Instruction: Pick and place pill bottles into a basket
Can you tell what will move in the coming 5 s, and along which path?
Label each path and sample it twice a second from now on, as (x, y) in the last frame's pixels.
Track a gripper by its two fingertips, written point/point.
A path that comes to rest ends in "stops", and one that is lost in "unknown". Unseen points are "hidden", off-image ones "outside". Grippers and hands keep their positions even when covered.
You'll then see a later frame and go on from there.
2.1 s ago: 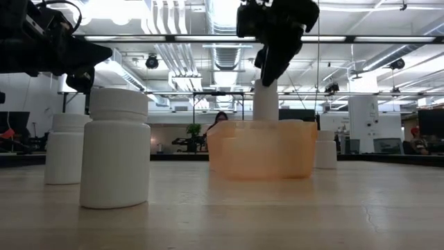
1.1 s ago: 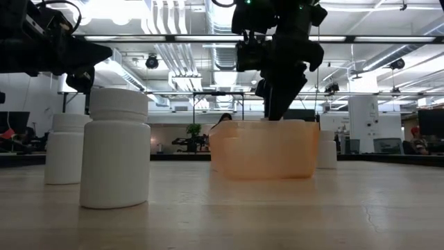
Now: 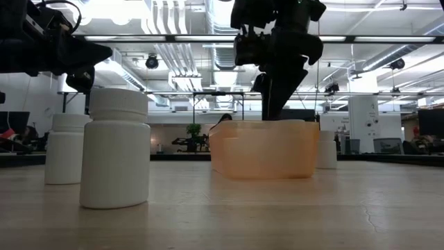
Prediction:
white pill bottle: (325, 150) (325, 150) (325, 150) (325, 150) (325, 150) (325, 150) (325, 150) (325, 150) (325, 150) (325, 150) (320, 140)
robot's right gripper: (272, 117)/(266, 122) (272, 113)/(266, 118) (271, 69)/(267, 76) (313, 70)/(308, 78) (340, 82)/(326, 92) (340, 106)/(327, 113) (332, 111)/(321, 117) (331, 127)/(320, 132) (329, 139)/(317, 144) (326, 137)/(316, 142) (318, 133)/(314, 136)

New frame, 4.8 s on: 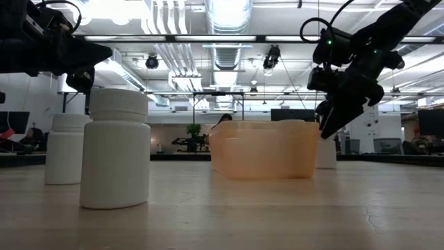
white pill bottle: (325, 150) (313, 125) (294, 101) (278, 92) (267, 96) (264, 114) (260, 132) (262, 140) (263, 146) stops
robot's right gripper: (322, 138)/(317, 140) (311, 113)/(307, 116) (291, 77)/(288, 82) (270, 72)/(267, 78) (265, 80)/(261, 86) (261, 95)/(257, 100) (258, 117)/(254, 121) (263, 126)/(258, 129) stops

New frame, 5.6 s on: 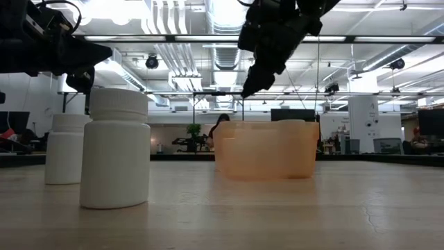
robot's right gripper: (245, 89)/(242, 96) (242, 57)/(237, 70) (237, 45)/(233, 60) (231, 40)/(227, 56) (212, 11)/(212, 27) outside outside outside outside (376, 11)/(358, 29) (373, 51)/(357, 66)

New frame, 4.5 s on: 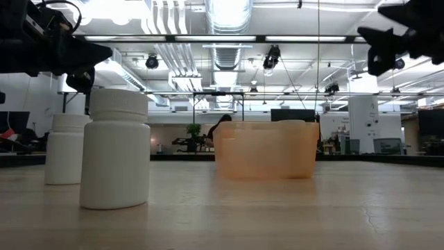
robot's left gripper: (110, 55)/(110, 55) (110, 55)/(110, 55) (110, 54)/(110, 54) (112, 45)/(112, 45) (110, 29)/(110, 29) outside outside outside outside outside outside
robot's right gripper: (376, 11)/(358, 29) (373, 51)/(357, 66) stops

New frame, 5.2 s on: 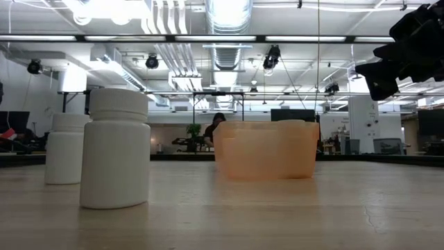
robot's left gripper: outside (124, 51)/(124, 51) (133, 84)/(133, 84) (136, 103)/(136, 103) (143, 106)/(143, 106) (141, 106)/(141, 106) (144, 108)/(137, 103) (147, 109)/(135, 102) (144, 118)/(132, 112) (142, 127)/(130, 122) (145, 127)/(134, 122)

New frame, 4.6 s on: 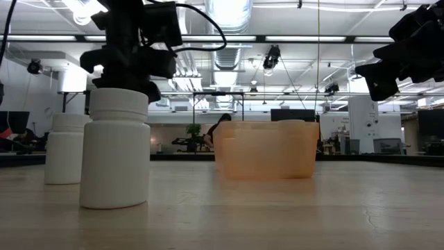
robot's left gripper: (144, 127)/(132, 122) (145, 127)/(134, 122) (143, 125)/(137, 123) (140, 124)/(139, 124) (143, 122)/(143, 121) (143, 111)/(143, 111) (143, 109)/(137, 103) (148, 110)/(142, 100) (128, 127)/(119, 119) (140, 126)/(131, 118) (145, 130)/(137, 124)

